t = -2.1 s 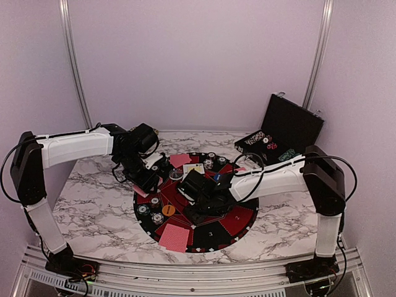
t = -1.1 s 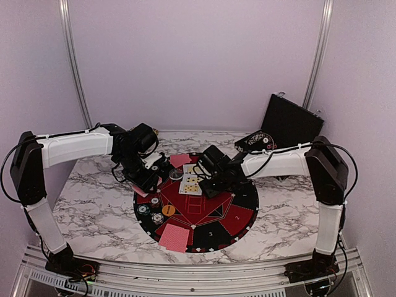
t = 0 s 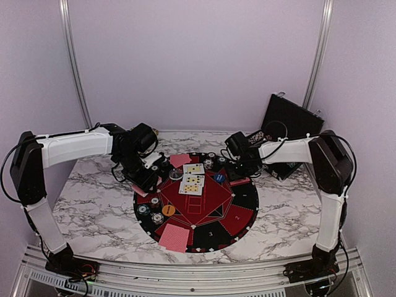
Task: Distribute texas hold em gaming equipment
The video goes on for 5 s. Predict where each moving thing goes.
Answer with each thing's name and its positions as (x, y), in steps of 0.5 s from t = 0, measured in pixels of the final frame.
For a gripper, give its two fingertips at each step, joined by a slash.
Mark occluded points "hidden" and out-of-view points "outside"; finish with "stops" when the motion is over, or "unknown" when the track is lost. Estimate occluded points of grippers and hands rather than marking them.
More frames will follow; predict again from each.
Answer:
deck of red-backed cards: (147, 185) (147, 185) (148, 185) (154, 187) (160, 189) stops
left gripper: (148, 193)/(158, 185) (149, 193)/(158, 185) (150, 193)/(159, 184) (155, 196)/(165, 186) (161, 199)/(171, 189) stops
right gripper: (231, 179)/(239, 178) (228, 179)/(240, 176) (211, 169)/(216, 172) (193, 172)/(199, 179) (177, 177)/(184, 187) (169, 179)/(173, 190) (168, 179)/(173, 190) (168, 179)/(173, 190) (169, 179)/(174, 189) (172, 177)/(180, 185) (174, 178)/(178, 182)

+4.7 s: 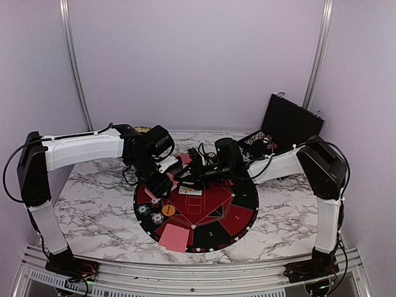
deck of red-backed cards: (160, 188) (160, 188) (160, 188) (161, 188) (161, 188) (156, 191) (152, 189) stops
red-backed playing card: (166, 183) (166, 183) (166, 183) (168, 182) (173, 177) (185, 179) (196, 185) (192, 191) (191, 195) (192, 199) (192, 200)
left gripper: (162, 197)/(172, 187) (162, 197)/(172, 187) (162, 197)/(171, 187) (163, 197)/(173, 187) (162, 197)/(172, 187) (157, 200)/(167, 190) (153, 198)/(163, 188) stops
right gripper: (173, 178)/(180, 184) (174, 178)/(176, 181) (174, 178)/(176, 180) (177, 178)/(178, 180) (183, 174)/(185, 176) (196, 176)/(197, 178) (206, 183)/(208, 185) (202, 190)/(203, 192) (200, 195)/(202, 198) (198, 193)/(204, 206) (196, 193)/(206, 208)

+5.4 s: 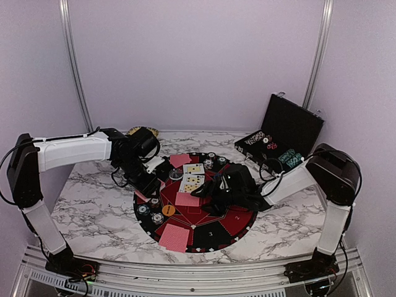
deck of red-backed cards: (150, 189) (155, 189) (161, 189) (161, 189) (160, 190) (160, 191) (160, 191) (159, 191) stops
red-backed playing card: hidden hidden hidden hidden hidden (163, 186) (164, 186) (164, 186) (165, 186) (166, 186) (172, 187)
left gripper: (151, 198)/(161, 188) (155, 198)/(165, 188) (162, 199)/(172, 189) (162, 199)/(173, 189) (161, 200)/(171, 190) (161, 200)/(171, 190) (160, 200)/(171, 190) (160, 201)/(170, 191) stops
right gripper: (191, 194)/(202, 208) (189, 182)/(199, 195) (175, 178)/(182, 189) (168, 181)/(174, 193) (166, 182)/(173, 194) (168, 181)/(174, 192) (170, 181)/(177, 188) (172, 182)/(176, 186) (173, 182)/(175, 184) (175, 183)/(176, 185) (181, 184)/(182, 186)

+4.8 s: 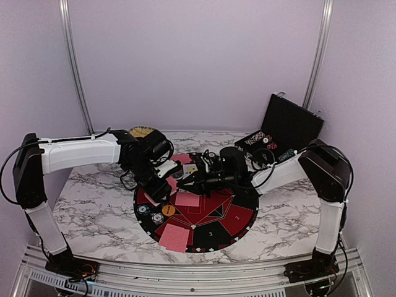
deck of red-backed cards: (160, 193) (155, 196) (150, 197) (147, 196) stops
red-backed playing card: (168, 187) (179, 187) (190, 193) (193, 201) (192, 206) (189, 209) stops
left gripper: (161, 203)/(171, 192) (155, 206)/(166, 195) (150, 207)/(161, 196) (147, 206)/(158, 196) stops
right gripper: (176, 184)/(178, 186) (190, 185)/(191, 187) (200, 191)/(202, 193) (203, 201)/(204, 202) (200, 206)/(202, 209) (196, 208)/(199, 212) (194, 205)/(202, 217) (188, 202)/(200, 219) (184, 202)/(199, 218) (183, 203)/(201, 218) (193, 191)/(211, 205)

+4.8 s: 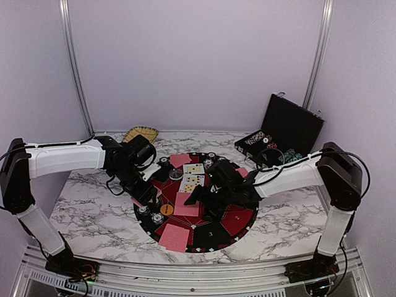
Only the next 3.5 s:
deck of red-backed cards: (146, 196) (149, 192) (178, 192) (206, 193) (219, 194) stops
left gripper: (145, 205)/(157, 195) (150, 202)/(160, 191) (183, 199)/(192, 187) (213, 199)/(219, 186) (227, 199)/(232, 186) (229, 199)/(234, 185) (225, 184)/(230, 170) (183, 143)/(183, 127)
right gripper: (184, 204)/(203, 218) (207, 172)/(223, 186) (249, 146)/(259, 157) (256, 143)/(265, 154) (257, 144)/(266, 156) (256, 146)/(265, 157) (257, 145)/(266, 156) (262, 139)/(271, 150)

